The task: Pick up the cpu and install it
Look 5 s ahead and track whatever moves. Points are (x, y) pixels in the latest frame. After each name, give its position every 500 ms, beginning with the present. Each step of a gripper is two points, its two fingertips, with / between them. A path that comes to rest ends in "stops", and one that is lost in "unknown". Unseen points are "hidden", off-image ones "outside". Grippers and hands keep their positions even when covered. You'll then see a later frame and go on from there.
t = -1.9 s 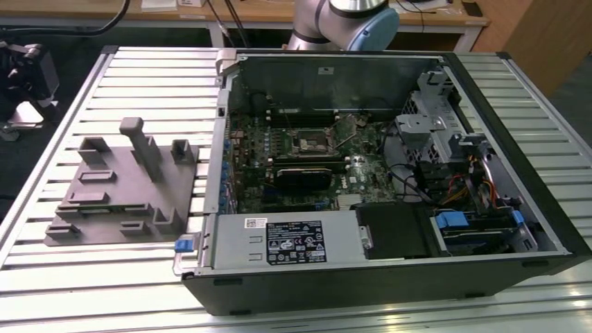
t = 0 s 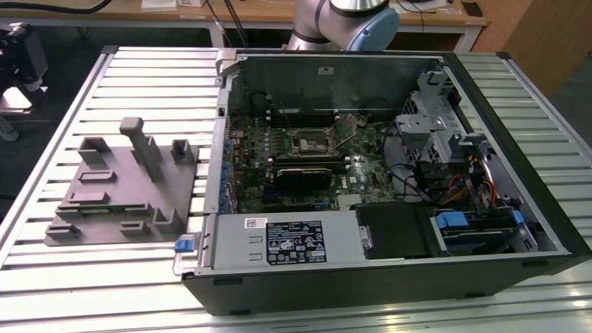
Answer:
square silver CPU: (11, 101) (13, 100) (16, 100) (18, 100) (21, 99) (29, 99) (39, 98) (51, 98) (61, 98) (74, 98) (86, 98)
gripper: (47, 113)/(11, 113) (46, 112)/(10, 112) (47, 111)/(10, 112) (50, 111)/(14, 112) (56, 111)/(20, 111) (64, 111)/(28, 111) (73, 111)/(38, 111) (83, 111)/(47, 111) (92, 111)/(57, 111) (102, 111)/(67, 111) (114, 110)/(79, 111)

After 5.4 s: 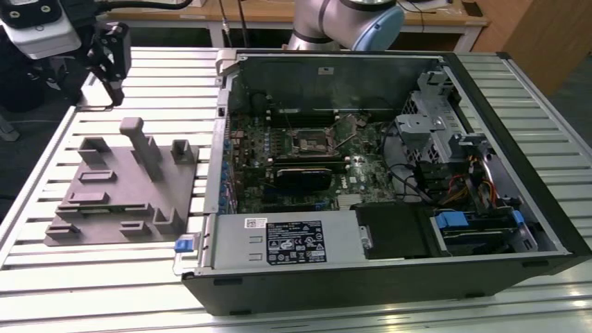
square silver CPU: (95, 97) (106, 97) (117, 97) (127, 97) (138, 97) (149, 96) (159, 96) (169, 96) (180, 96) (190, 96) (203, 96)
gripper: (122, 110)/(88, 110) (133, 110)/(98, 110) (143, 110)/(108, 110) (152, 110)/(118, 110) (162, 110)/(128, 110) (172, 109)/(138, 110) (183, 109)/(150, 109) (194, 109)/(161, 109) (204, 109)/(171, 109) (214, 109)/(181, 109) (224, 109)/(191, 109)

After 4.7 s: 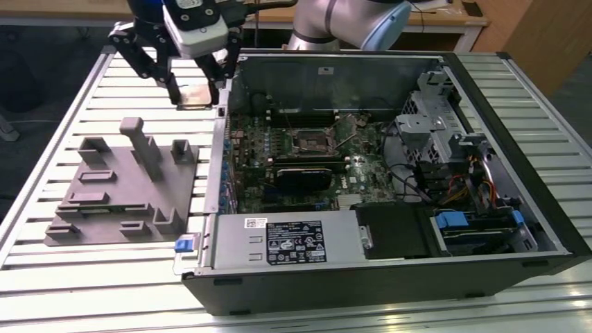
square silver CPU: (194, 96) (207, 96) (218, 96) (230, 96) (243, 96) (255, 96) (267, 96) (279, 96) (287, 98) (292, 100) (297, 102)
gripper: (218, 109)/(185, 109) (228, 109)/(195, 109) (238, 109)/(206, 109) (250, 108)/(218, 108) (261, 108)/(229, 108) (272, 108)/(240, 108) (283, 108)/(252, 108) (295, 108)/(264, 108) (305, 108)/(274, 109) (308, 111)/(278, 111) (312, 113)/(282, 114)

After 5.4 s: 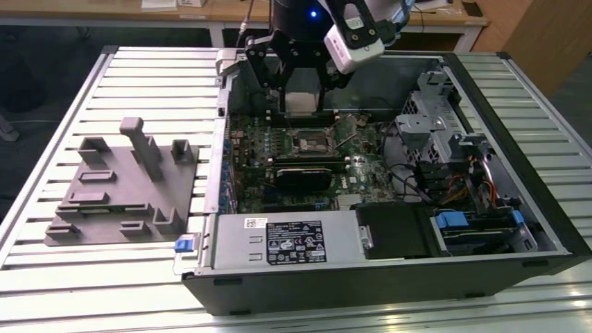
square silver CPU: (301, 104) (308, 107) (313, 110) (315, 113) stops
gripper: (317, 115)/(286, 116) (322, 118)/(292, 118) (326, 120)/(297, 121) (329, 123)/(300, 123) (331, 126)/(303, 126) (332, 127)/(304, 127) (332, 127)/(304, 127) (331, 126)/(304, 126) stops

